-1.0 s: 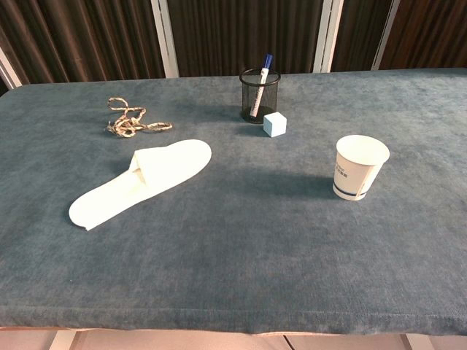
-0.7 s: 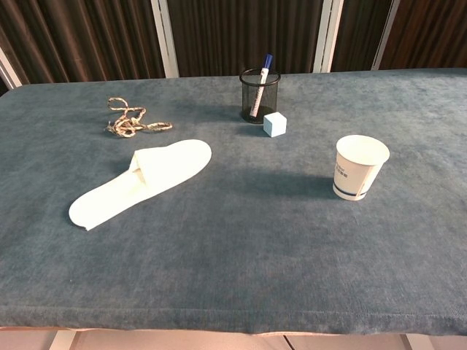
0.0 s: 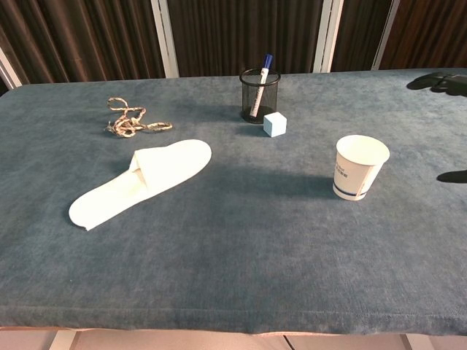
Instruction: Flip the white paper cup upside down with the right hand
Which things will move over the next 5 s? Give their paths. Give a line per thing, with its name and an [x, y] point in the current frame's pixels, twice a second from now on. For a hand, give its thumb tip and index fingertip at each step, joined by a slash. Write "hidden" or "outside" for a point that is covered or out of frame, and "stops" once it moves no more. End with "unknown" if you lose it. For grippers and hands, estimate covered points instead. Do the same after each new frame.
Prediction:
white paper cup: [359, 166] [359, 166] [359, 166] [356, 168] [361, 161] [374, 153] [384, 163] [384, 170] [383, 176] [382, 176] [380, 171]
right robot hand: [437, 178]/[406, 87] [380, 186]/[356, 105] [358, 189]/[339, 117] [345, 183]/[331, 142] [351, 179]/[336, 143] [374, 176]/[345, 143] [389, 186]/[347, 148] [396, 191]/[349, 137] [412, 190]/[369, 122] [407, 196]/[370, 145] [399, 183]/[375, 151]

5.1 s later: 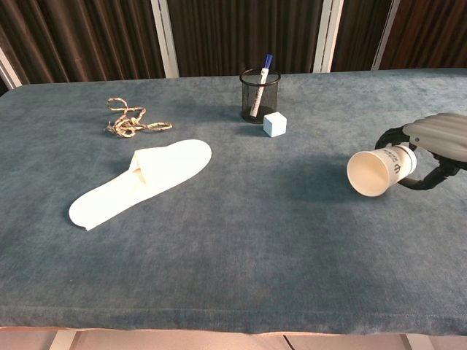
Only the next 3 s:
white paper cup: [380, 170] [383, 151] [374, 148] [372, 159] [375, 171] stops
right robot hand: [398, 181]/[376, 151] [397, 151]/[368, 129] [384, 141]/[352, 126] [379, 147]/[336, 127] [397, 153]/[338, 103] [420, 152]/[357, 72] outside

